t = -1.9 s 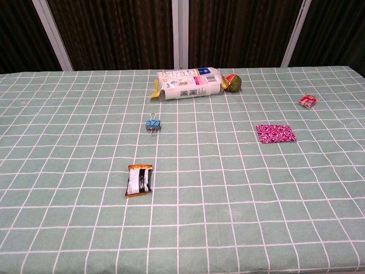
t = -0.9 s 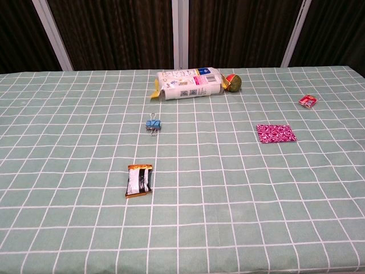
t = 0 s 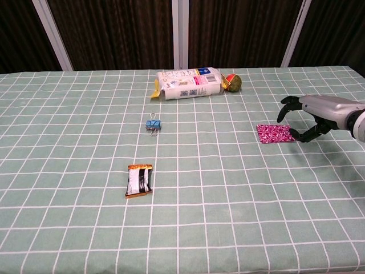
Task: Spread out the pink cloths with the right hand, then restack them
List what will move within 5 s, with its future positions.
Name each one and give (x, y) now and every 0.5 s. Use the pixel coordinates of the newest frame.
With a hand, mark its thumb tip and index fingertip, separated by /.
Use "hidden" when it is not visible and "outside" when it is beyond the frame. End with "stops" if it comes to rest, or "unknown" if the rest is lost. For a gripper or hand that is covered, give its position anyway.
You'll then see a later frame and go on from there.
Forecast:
pink patterned cloth: (276, 134) (276, 134) (287, 152) (294, 164) stops
pink patterned cloth: (276, 134) (276, 134) (278, 138) (279, 141) (279, 141) (275, 141) (265, 142) (262, 142) (257, 143) (243, 146) (236, 148)
silver and black robot hand: (290, 131)/(278, 121) (278, 126)/(271, 126) (294, 147)/(284, 145) (306, 150)/(295, 148) (309, 138)/(300, 137) (293, 141)/(285, 140) (267, 143)/(259, 140) (289, 138)/(281, 136) (283, 141)/(275, 139) (270, 144)/(262, 142) (273, 143)/(263, 126)

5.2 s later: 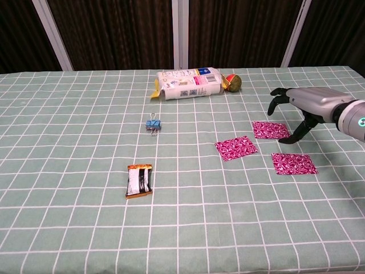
pink patterned cloth: (236, 148) (236, 148) (236, 148) (236, 148) (236, 148) (236, 148) (236, 148) (236, 148) (236, 148) (238, 147) (256, 149)
pink patterned cloth: (271, 130) (271, 130) (271, 131) (271, 127) (291, 154) (294, 160) (295, 164) stops
silver and black robot hand: (279, 141)/(269, 114) (272, 139)/(263, 115) (270, 140)/(265, 122) (272, 135)/(266, 118) (297, 163)/(283, 143) (298, 171)/(286, 150) (294, 170)/(280, 146) (265, 154)/(250, 129) (244, 158)/(228, 135) (248, 157)/(232, 137) (265, 158)/(249, 139)

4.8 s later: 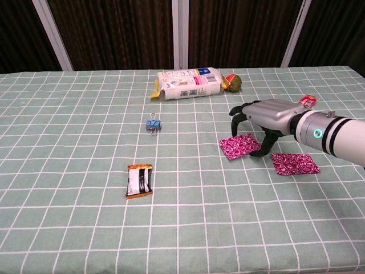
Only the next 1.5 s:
pink patterned cloth: (241, 146) (278, 154) (299, 162) (298, 165)
silver and black robot hand: (250, 154)/(234, 136) (287, 164)/(271, 143) (309, 172)/(292, 149) (309, 175)/(291, 151)

